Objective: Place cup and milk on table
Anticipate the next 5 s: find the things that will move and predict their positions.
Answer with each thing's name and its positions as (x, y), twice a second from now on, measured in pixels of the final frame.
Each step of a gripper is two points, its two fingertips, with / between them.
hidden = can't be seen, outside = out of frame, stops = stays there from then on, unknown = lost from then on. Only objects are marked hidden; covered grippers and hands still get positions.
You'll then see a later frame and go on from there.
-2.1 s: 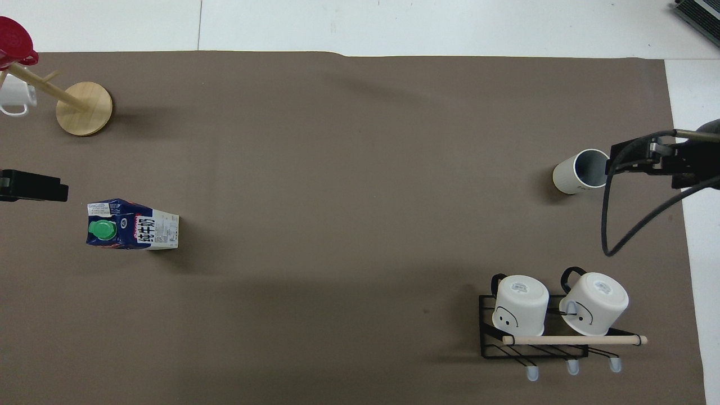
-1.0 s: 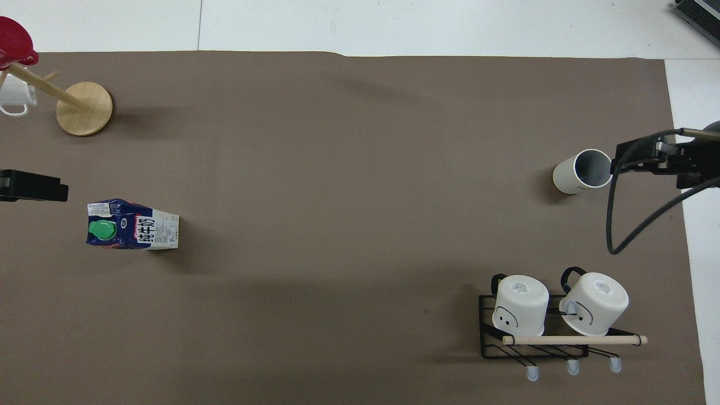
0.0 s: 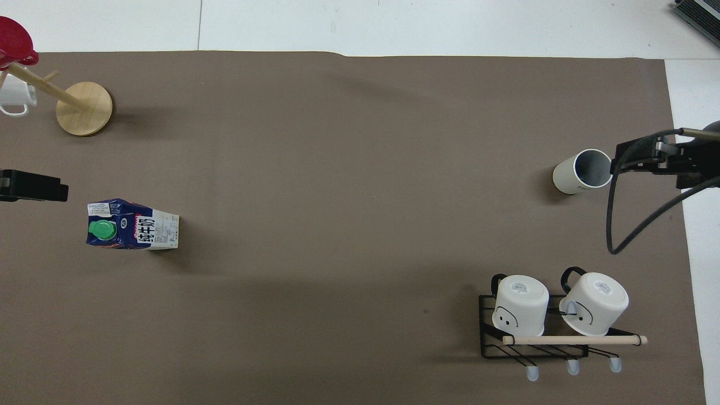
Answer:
robot's left gripper: (60, 193)/outside (60, 193)/outside (60, 193)/outside (60, 193)/outside (60, 193)/outside (70, 194)/(4, 189) (69, 204)/(4, 200) (69, 207)/(4, 204) (74, 228)/(9, 224) (78, 233)/(16, 230) (85, 233)/(24, 230)
robot's right gripper: (675, 190)/(613, 176) (675, 190)/(613, 176) (675, 190)/(613, 176) (678, 180)/(617, 165) (656, 162)/(600, 148) (628, 162)/(577, 151) (610, 171)/(564, 163) (603, 181)/(561, 177) (590, 178)/(552, 176) (571, 178)/(565, 177) (562, 172)/(560, 172)

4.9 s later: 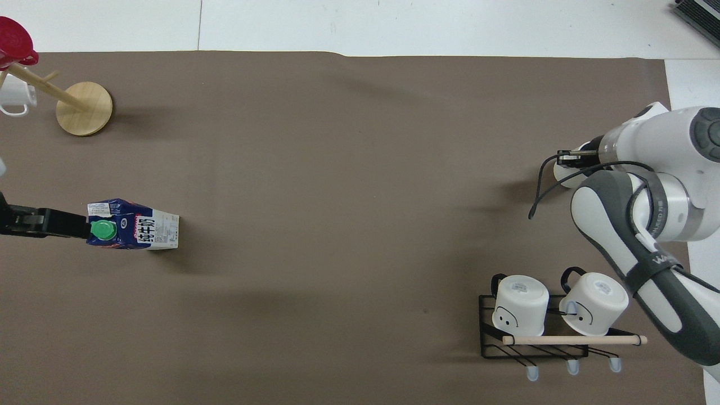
white mug with grey interior: (582, 168) (540, 167) (489, 168) hidden hidden hidden hidden hidden (345, 220) stops
robot's left gripper: (82, 230)/(21, 228) (93, 234)/(35, 232) (102, 225)/(45, 222) (106, 235)/(52, 229) (114, 236)/(62, 230) (120, 237)/(70, 228) (128, 234)/(80, 224) (131, 228)/(83, 218) (128, 226)/(93, 218) stops
robot's right gripper: (567, 173)/(565, 173) (527, 166)/(525, 166) (477, 164)/(475, 164) (408, 168)/(406, 168) (355, 189)/(353, 189) (338, 200)/(336, 200) (329, 216)/(327, 215) (337, 219)/(321, 214) (385, 187)/(341, 167) (510, 177)/(461, 149) (631, 182)/(578, 153)

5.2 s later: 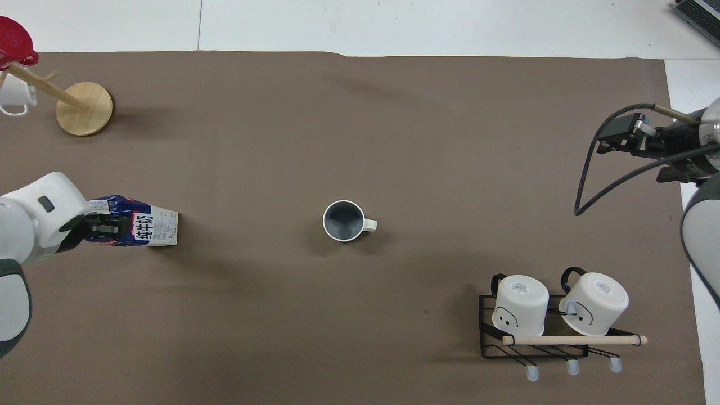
blue milk carton with green cap: (132, 222) (134, 215) (202, 220) (266, 230) (283, 226) stops
robot's left gripper: (125, 221)/(98, 217) (125, 214)/(102, 212) (200, 216)/(176, 218) (267, 226)/(242, 229) (281, 219)/(257, 222) (284, 216)/(261, 219) (284, 214)/(257, 217) (293, 213)/(246, 216) (245, 216)/(189, 214) (136, 215)/(71, 212) (78, 218)/(7, 219)
robot's right gripper: (655, 183)/(600, 156) (672, 196)/(611, 173) stops

